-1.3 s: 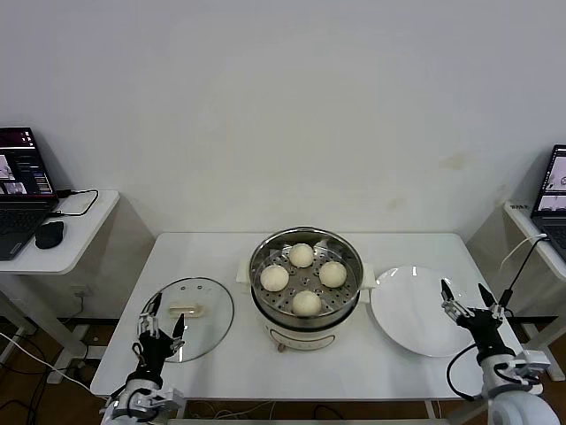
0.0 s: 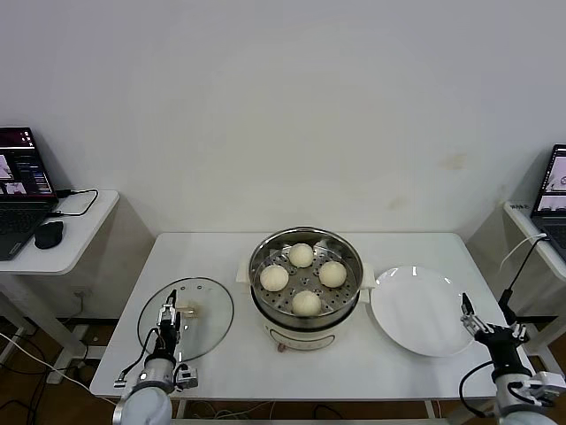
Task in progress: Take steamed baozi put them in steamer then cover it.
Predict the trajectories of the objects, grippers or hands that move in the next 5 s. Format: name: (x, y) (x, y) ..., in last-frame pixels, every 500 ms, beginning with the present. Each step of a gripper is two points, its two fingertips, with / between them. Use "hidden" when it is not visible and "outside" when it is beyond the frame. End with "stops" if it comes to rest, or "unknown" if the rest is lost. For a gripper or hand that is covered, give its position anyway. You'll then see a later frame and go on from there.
glass lid with cream handle: (186, 320) (186, 320) (186, 320) (186, 320) (186, 320) (184, 320) (175, 317) (168, 305) (174, 285) (179, 266) (225, 257)
robot's left gripper: (178, 293)/(182, 314) (176, 288)/(180, 310) (177, 285)/(181, 306) (177, 280)/(182, 301) (178, 282)/(183, 302) (179, 290)/(181, 298) (176, 293)/(176, 295) (158, 282)/(159, 284) (120, 257)/(121, 259) (139, 231)/(141, 234) (206, 227)/(206, 229)
robot's right gripper: (507, 306)/(470, 297) (509, 308)/(472, 299) (510, 309)/(474, 300) (514, 309)/(477, 300) (518, 310)/(480, 301) (519, 311)/(482, 301) (521, 308)/(483, 298) (516, 298)/(480, 287) (513, 296)/(476, 286) (490, 307)/(451, 298) (480, 318)/(442, 310)

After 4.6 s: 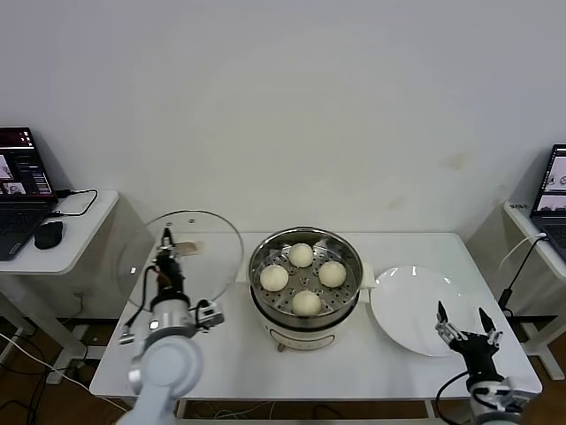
glass lid with cream handle: (180, 262) (237, 255) (284, 258) (301, 265) (304, 270) stops
robot's left gripper: (154, 230)/(155, 232) (216, 224)/(217, 227) (271, 222)/(271, 224) (302, 229)/(302, 232) (304, 235)/(304, 238) (305, 237)/(305, 239) (306, 239)/(306, 241) (307, 241)/(307, 243) (308, 234)/(309, 247) (306, 231)/(309, 259) (280, 231)/(291, 260)
robot's right gripper: (487, 310)/(448, 302) (480, 319)/(441, 311) (473, 325)/(434, 318) (470, 328)/(431, 321) (467, 328)/(429, 321) stops

